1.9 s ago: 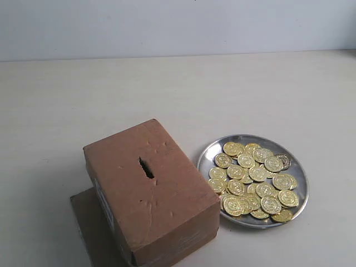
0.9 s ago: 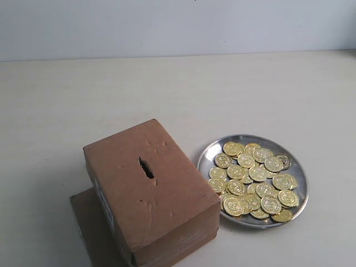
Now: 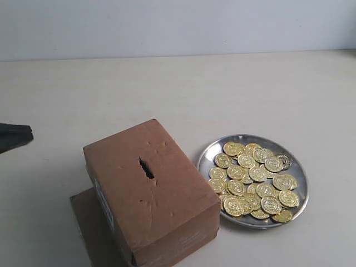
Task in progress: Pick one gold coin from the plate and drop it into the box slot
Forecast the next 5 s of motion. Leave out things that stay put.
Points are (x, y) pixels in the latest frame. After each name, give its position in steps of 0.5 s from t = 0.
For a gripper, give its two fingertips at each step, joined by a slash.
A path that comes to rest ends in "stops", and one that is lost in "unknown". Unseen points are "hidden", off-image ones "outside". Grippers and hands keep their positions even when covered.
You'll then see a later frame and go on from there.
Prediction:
robot's left gripper: (31, 135)/(31, 135) (43, 158)/(43, 159) (48, 166)/(48, 167) (48, 169)/(48, 170) (53, 181)/(53, 181) stops
robot's right gripper: outside outside (243, 101)/(243, 101) (262, 173)/(273, 165) (254, 183)/(276, 166) (261, 206)/(256, 178) (246, 203)/(225, 179) (254, 207)/(230, 185) (247, 212)/(223, 190) (243, 213)/(220, 190) (240, 217)/(219, 196)

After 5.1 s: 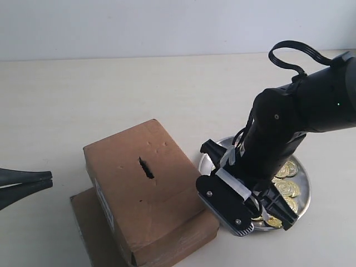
gold coin: hidden hidden hidden hidden hidden hidden (228, 202) (227, 201) (228, 185) (234, 156) (199, 162)
robot's left gripper: (52, 178)/(52, 179) (52, 178)/(52, 179) (52, 178)/(52, 179) (52, 178)/(52, 179) (52, 178)/(52, 179) (52, 178)/(52, 179) (52, 178)/(52, 179) (52, 178)/(52, 179) (52, 178)/(52, 179) (56, 186)/(56, 187) (109, 158)/(93, 203)
robot's right gripper: (240, 217)/(219, 196) (239, 219)/(221, 196) (235, 217)/(219, 193) (234, 216)/(220, 194) (232, 214)/(220, 194) (234, 217)/(218, 190) (235, 216)/(221, 189) (233, 213)/(222, 191) (230, 203)/(220, 181) (232, 162)/(227, 137) (202, 170)/(198, 138)

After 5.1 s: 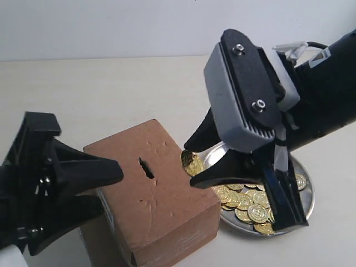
gold coin: (192, 164) (185, 183) (178, 202) (175, 210) (174, 209) (170, 202) hidden hidden hidden hidden hidden
robot's left gripper: (123, 169)/(104, 205) (172, 170)/(150, 198) (178, 195)/(151, 217) (190, 190)/(164, 210) (176, 206)/(172, 209) (177, 203)/(175, 204) (129, 170)/(127, 171) (150, 164)/(148, 165) (145, 167)/(143, 168) (149, 163)/(142, 168) (123, 29)/(123, 30)
robot's right gripper: (194, 184)/(188, 150) (179, 226)/(169, 188) (179, 229)/(169, 191) (176, 229)/(167, 191) (176, 229)/(167, 191) (188, 218)/(178, 170) (283, 168)/(289, 103) outside outside outside outside

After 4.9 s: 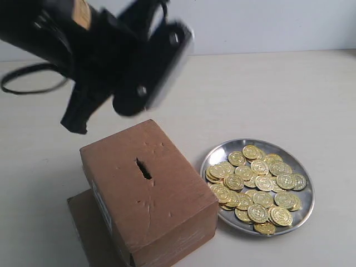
robot's left gripper: (159, 77)/(156, 82) (41, 90)/(41, 90) (46, 177)/(47, 177) (42, 212)/(42, 212) (42, 213)/(42, 213) outside outside outside outside outside outside
robot's right gripper: outside (355, 90)/(355, 90) (317, 152)/(317, 152) (313, 161)/(313, 161) (313, 162)/(313, 162) outside outside outside outside outside outside

